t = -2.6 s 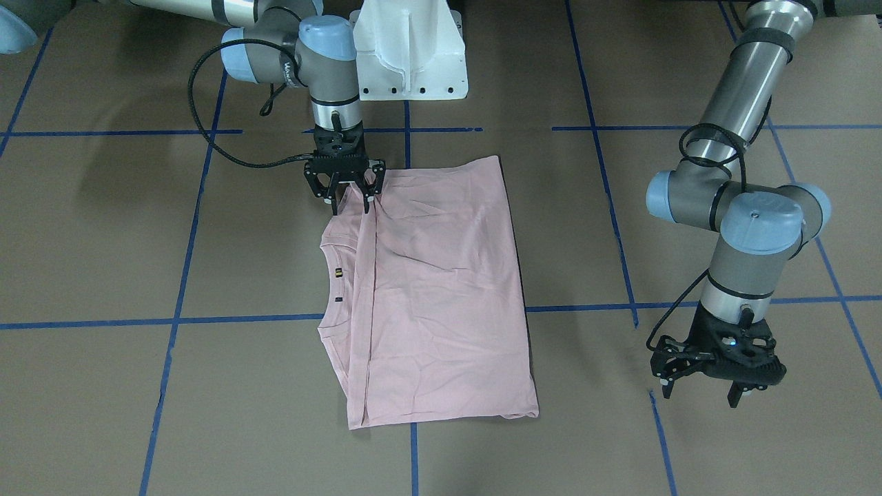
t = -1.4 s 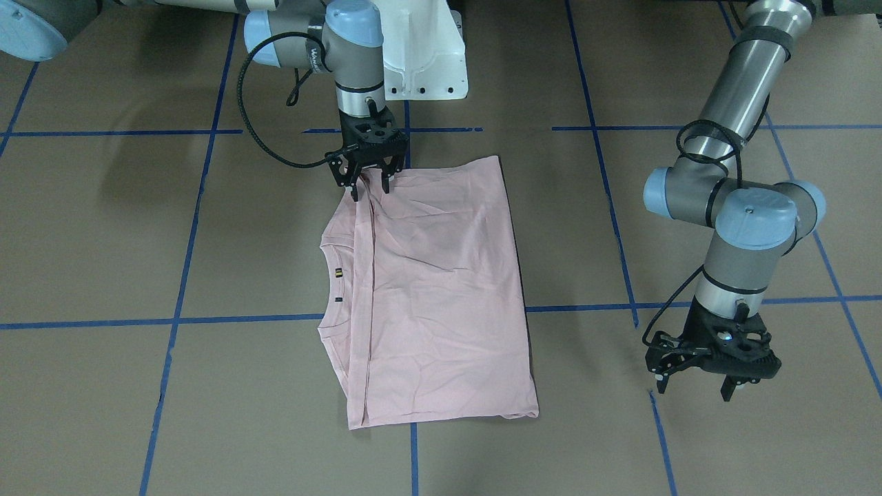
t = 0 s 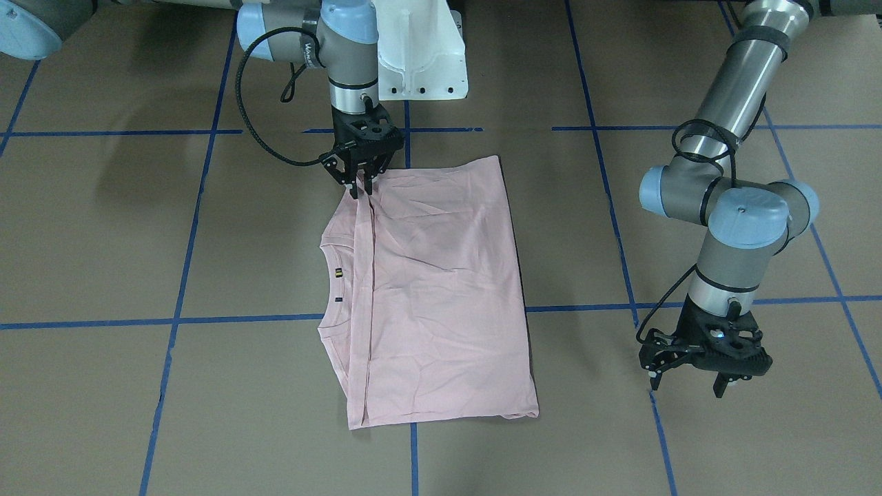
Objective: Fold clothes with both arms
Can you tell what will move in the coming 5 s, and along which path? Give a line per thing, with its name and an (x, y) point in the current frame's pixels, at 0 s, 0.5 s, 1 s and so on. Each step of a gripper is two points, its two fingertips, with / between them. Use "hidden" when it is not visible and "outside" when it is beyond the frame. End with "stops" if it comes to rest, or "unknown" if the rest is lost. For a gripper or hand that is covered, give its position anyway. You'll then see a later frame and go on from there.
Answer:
robot's right gripper: (367, 195)/(357, 198) (369, 187)/(355, 191) (359, 189)/(354, 191) (343, 188)/(343, 188) (323, 188)/(322, 188) (342, 181)/(309, 187) (354, 208)/(317, 215) (344, 212)/(322, 216) (342, 211)/(328, 214) (335, 212)/(335, 212) (315, 211)/(314, 212)

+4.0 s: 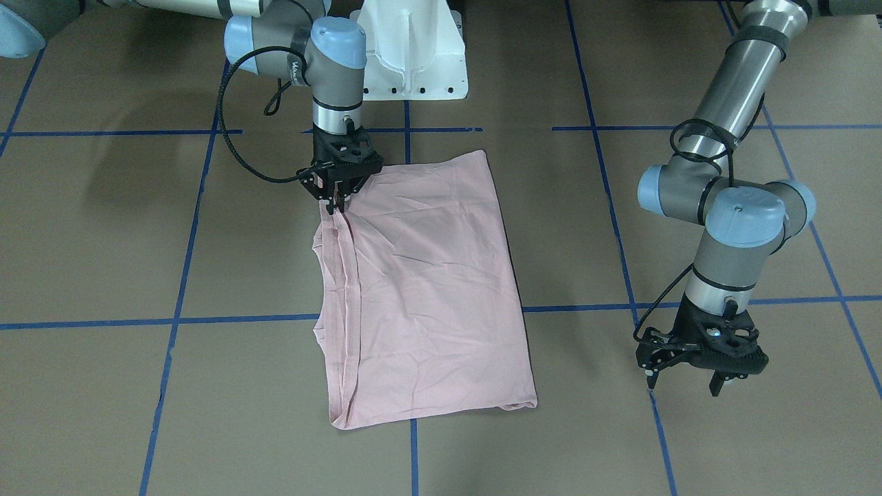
robot's left gripper: (710, 393)/(652, 385) (710, 393)/(651, 385) (709, 393)/(650, 385) (705, 392)/(647, 384) (656, 353)/(603, 343) (575, 236)/(533, 227) (521, 160)/(493, 161) (489, 158)/(470, 163) (488, 162)/(468, 166) (483, 158)/(465, 162) (479, 159)/(469, 161)
robot's right gripper: (342, 211)/(328, 214) (335, 212)/(335, 212) (315, 212)/(314, 212) (327, 202)/(300, 206) (350, 178)/(302, 188) (355, 163)/(308, 172) (347, 172)/(300, 180) stops

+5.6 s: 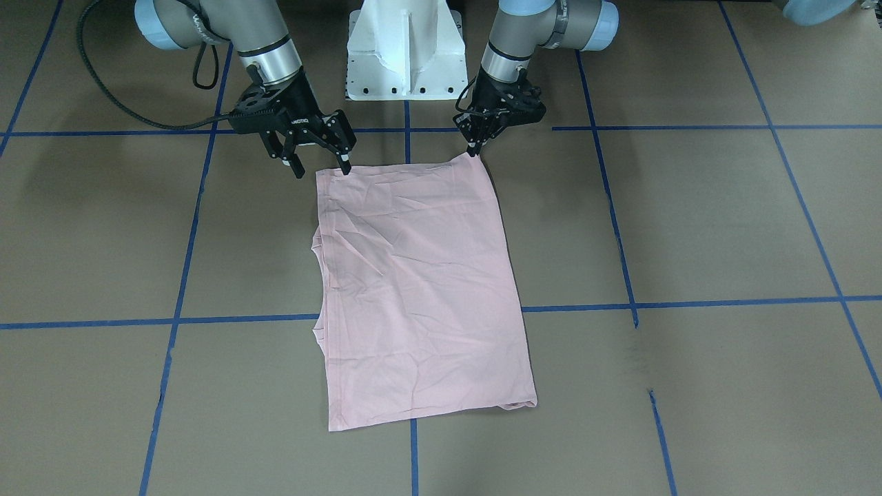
pink shirt: (419, 289) (419, 289) (419, 289) (419, 289) (419, 289) (419, 289) (419, 289) (419, 289) (417, 284) (415, 277) (406, 218)
robot's left gripper: (471, 156)/(471, 156) (468, 153)/(468, 153) (466, 151)/(465, 151) (465, 150)/(465, 150) (465, 150)/(465, 150) (465, 150)/(465, 150) (465, 150)/(465, 150) (465, 150)/(465, 150) (465, 150)/(465, 150) (461, 137)/(461, 137) (469, 71)/(468, 71)
robot's right gripper: (347, 174)/(303, 178) (358, 172)/(325, 165) (353, 186)/(326, 176) (360, 187)/(334, 177) (359, 187)/(338, 179) (357, 187)/(339, 180) (358, 187)/(341, 181) (357, 187)/(341, 181) (349, 184)/(349, 184) (350, 173)/(349, 173) (336, 113)/(335, 113)

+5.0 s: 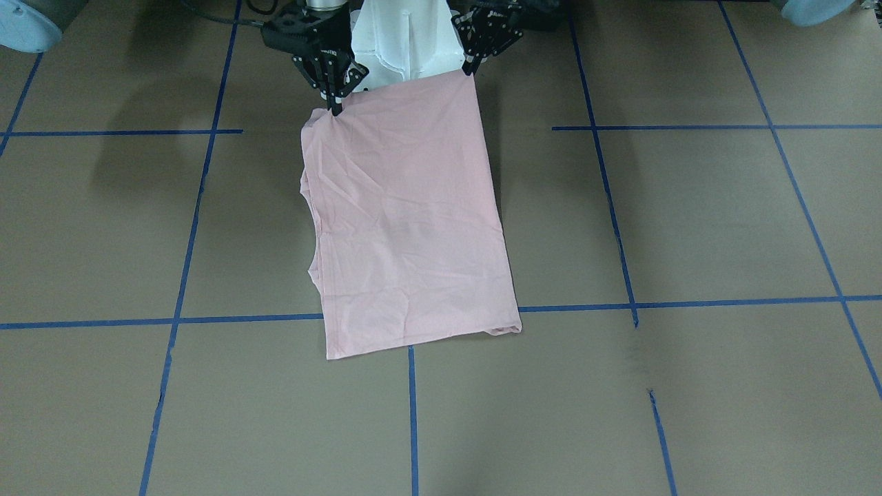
pink shirt: (405, 218) (409, 223) (414, 228) (415, 236) (416, 244) (418, 252) stops
robot's left gripper: (467, 77)/(466, 77) (472, 70)/(471, 70) (485, 142)/(485, 142) (508, 219)/(507, 219) (506, 263)/(506, 263) (514, 268)/(504, 268) (557, 253)/(507, 245) (558, 250)/(508, 242) (557, 249)/(506, 241) (556, 249)/(506, 242) (544, 261)/(497, 260)
robot's right gripper: (338, 118)/(337, 117) (334, 113)/(333, 112) (359, 177)/(358, 177) (365, 232)/(364, 232) (367, 259)/(366, 259) (368, 266)/(360, 264) (407, 248)/(361, 243) (407, 242)/(360, 240) (359, 297)/(309, 293) (309, 344)/(253, 346) (336, 334)/(280, 339)

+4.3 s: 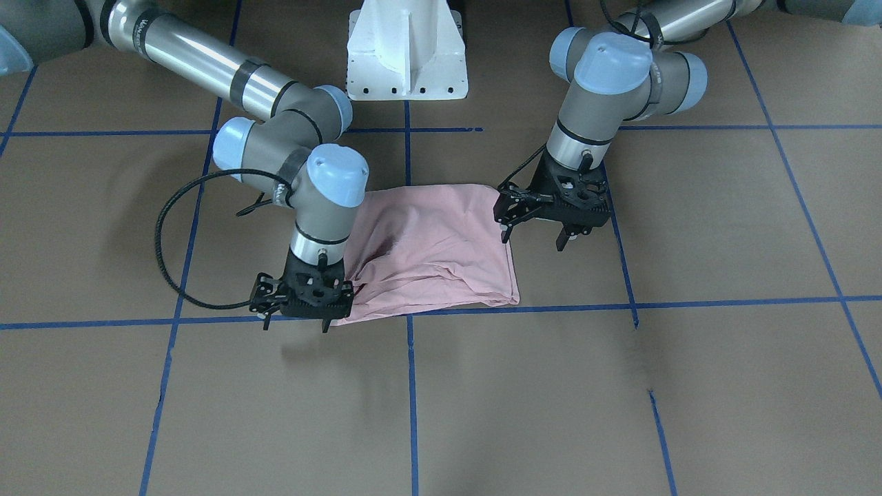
robot's left gripper: (556, 249)/(505, 241) (553, 253)/(503, 248) (526, 271)/(493, 274) (512, 280)/(489, 282) (504, 281)/(487, 283) (497, 281)/(490, 281) (497, 282)/(497, 282) (511, 284)/(502, 285) (517, 285)/(502, 285) (507, 285)/(507, 285) (530, 295)/(530, 295)

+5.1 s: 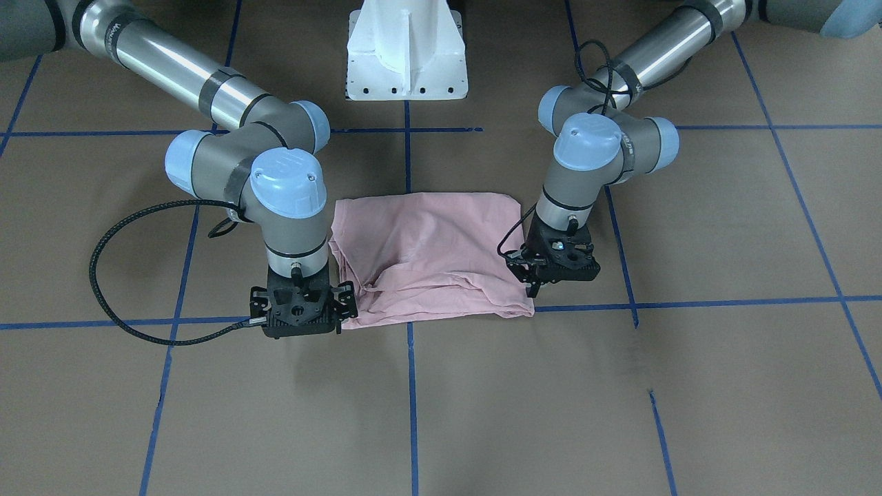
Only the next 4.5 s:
robot's left gripper: (536, 297)/(536, 297) (553, 301)/(534, 299) (569, 297)/(521, 292) (569, 296)/(521, 291) (569, 295)/(521, 291) (570, 286)/(522, 280) (605, 239)/(553, 227) (743, 203)/(676, 189) (835, 186)/(769, 176) outside
robot's right gripper: (341, 327)/(285, 332) (381, 299)/(331, 300) (398, 284)/(367, 284) (390, 286)/(385, 286) (377, 300)/(377, 300) (382, 310)/(360, 309) (314, 298)/(255, 301) (130, 222)/(53, 234) outside outside

